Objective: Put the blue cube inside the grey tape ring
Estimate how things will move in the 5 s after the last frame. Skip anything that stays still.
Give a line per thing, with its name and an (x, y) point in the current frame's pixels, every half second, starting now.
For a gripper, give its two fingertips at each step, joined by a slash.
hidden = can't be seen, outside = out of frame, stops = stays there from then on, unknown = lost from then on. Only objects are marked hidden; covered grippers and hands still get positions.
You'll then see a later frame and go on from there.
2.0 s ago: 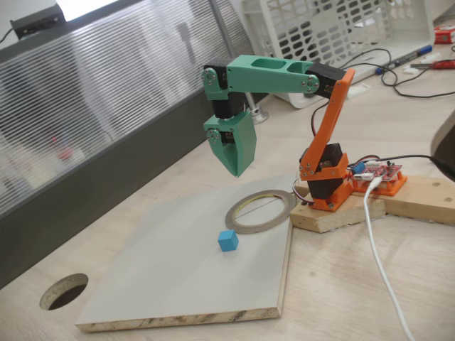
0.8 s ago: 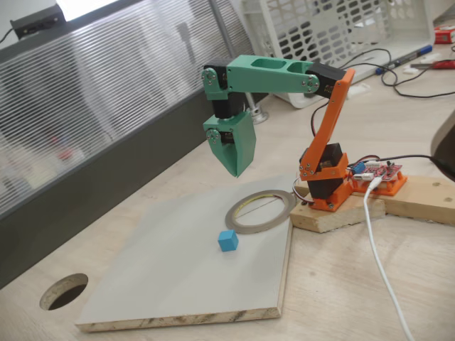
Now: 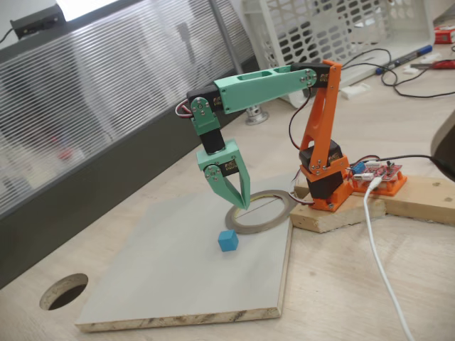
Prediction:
blue cube: (228, 240) (228, 240) (228, 240) (228, 240) (228, 240) (228, 240) (228, 240) (228, 240) (226, 241) (226, 234) (213, 205)
gripper: (247, 222)/(247, 221) (247, 221)/(247, 221) (248, 222)/(248, 207) (259, 206)/(253, 167) (256, 231)/(250, 187) (246, 238)/(248, 194) (245, 238)/(249, 193) (247, 248)/(250, 216) (243, 256)/(246, 235) (243, 256)/(244, 249) (214, 228)/(216, 222)

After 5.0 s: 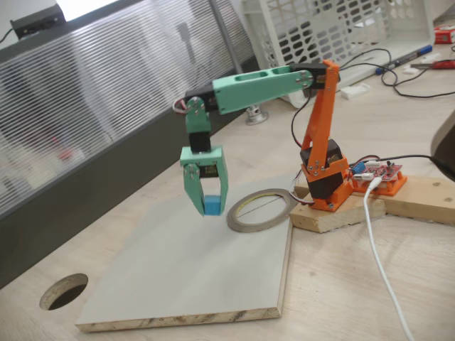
blue cube: (213, 205) (208, 193) (238, 194) (259, 197) (253, 202) (254, 203) (256, 206) (253, 208) (251, 209) (249, 208) (246, 208)
gripper: (214, 228)/(216, 222) (208, 214)/(212, 208) (221, 187)/(227, 182) (274, 214)/(280, 208) (255, 215)/(261, 209) (255, 215)/(261, 209) (259, 218)/(265, 212) (259, 217)/(265, 211) (258, 212)/(285, 187) (255, 207)/(290, 174) (245, 167)/(283, 135)

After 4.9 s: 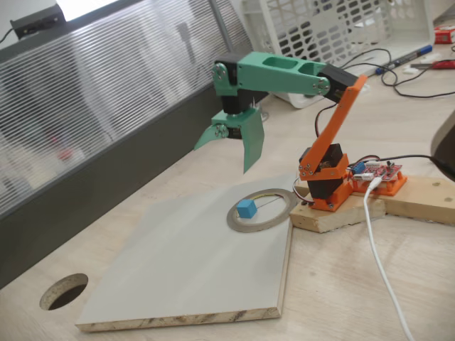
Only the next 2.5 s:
gripper: (243, 170)/(281, 139) (255, 167)/(292, 131) (268, 175)/(286, 156) (267, 175)/(268, 175) stops

